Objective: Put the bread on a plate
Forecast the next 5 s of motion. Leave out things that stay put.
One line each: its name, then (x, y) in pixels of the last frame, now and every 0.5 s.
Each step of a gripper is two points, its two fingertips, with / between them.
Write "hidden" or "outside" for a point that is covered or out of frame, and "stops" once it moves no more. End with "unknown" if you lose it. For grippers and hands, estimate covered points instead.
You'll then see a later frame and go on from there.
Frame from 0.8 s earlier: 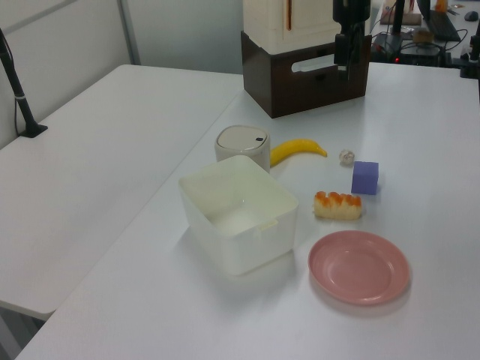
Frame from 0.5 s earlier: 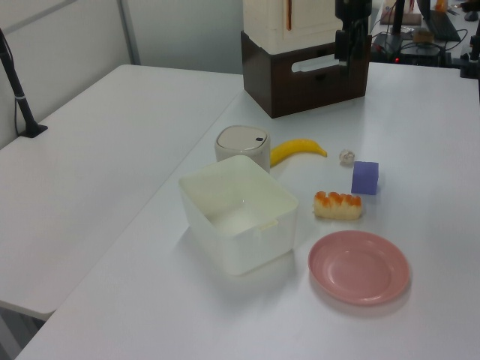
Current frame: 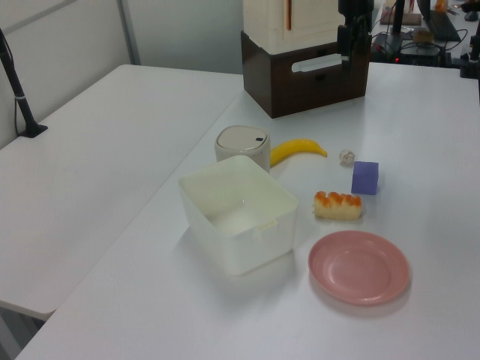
bread with orange topping: (337, 206) (337, 206) (337, 206) (337, 206) (337, 206) (337, 206) (334, 202) (339, 205) (348, 228) (349, 244) (347, 254)
gripper: (361, 54)/(347, 69) (360, 54)/(347, 69) (359, 61)/(348, 77) (343, 111)/(336, 129) (339, 150)/(336, 170) (337, 189)/(334, 211) (333, 200)/(331, 210) (336, 189)/(335, 200) (347, 221)/(347, 237) (345, 219)/(345, 248) (343, 167)/(338, 192)

